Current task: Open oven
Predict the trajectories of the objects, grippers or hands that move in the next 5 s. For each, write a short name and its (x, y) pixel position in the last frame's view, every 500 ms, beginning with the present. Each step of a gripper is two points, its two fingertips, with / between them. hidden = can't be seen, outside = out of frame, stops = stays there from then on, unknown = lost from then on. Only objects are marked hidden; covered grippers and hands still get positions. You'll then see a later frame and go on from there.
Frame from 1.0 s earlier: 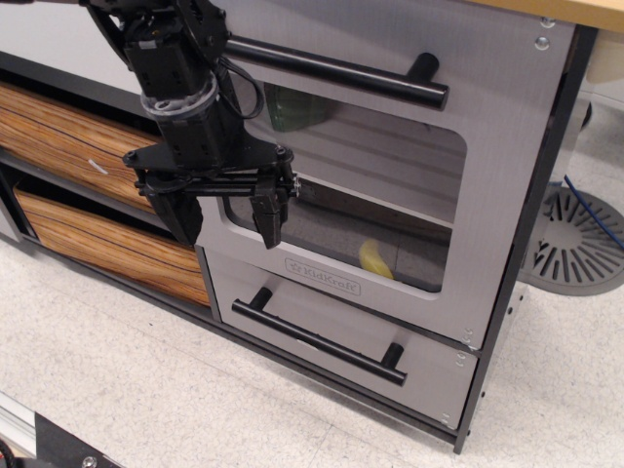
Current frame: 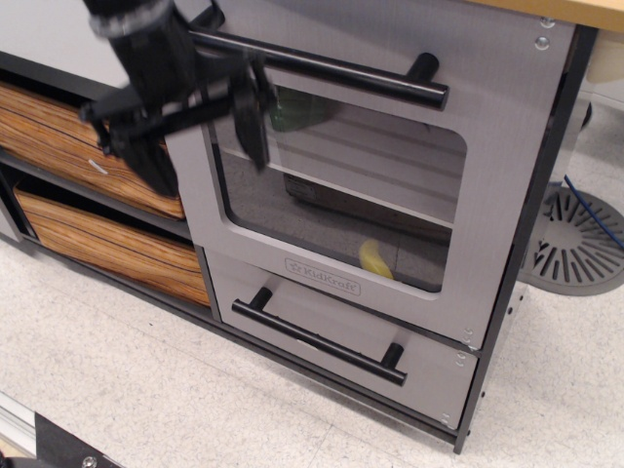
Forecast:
gray oven door with window and black handle: (345, 142) (345, 142) (345, 142) (345, 142) (330, 151) (313, 159) (311, 162) (315, 157) stops
black robot gripper: (172, 195)/(261, 169) (181, 114)/(256, 62) (204, 90)/(269, 31) (220, 105)/(278, 47) (205, 116)/(274, 63) (175, 141)/(257, 102) (117, 230)/(197, 226) (28, 219)/(94, 217) (0, 162)/(15, 148) (14, 126)/(55, 102) (82, 111)/(151, 82)

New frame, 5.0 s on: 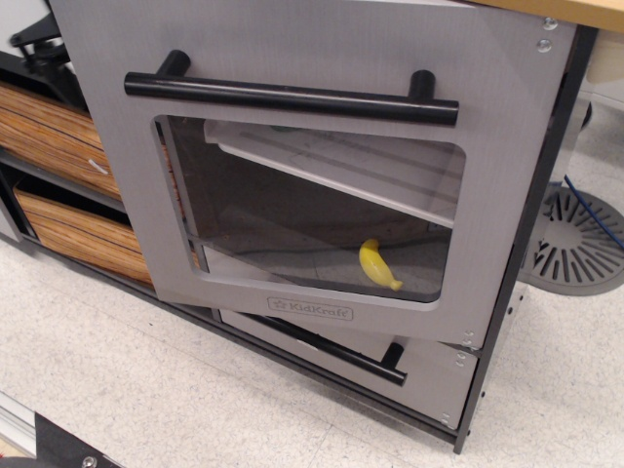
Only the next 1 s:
gray oven door with window and black handle: (315, 158) (310, 163) (303, 175)
black robot gripper: (82, 111)/(151, 82) (164, 112)/(236, 85) (249, 127)/(325, 105)

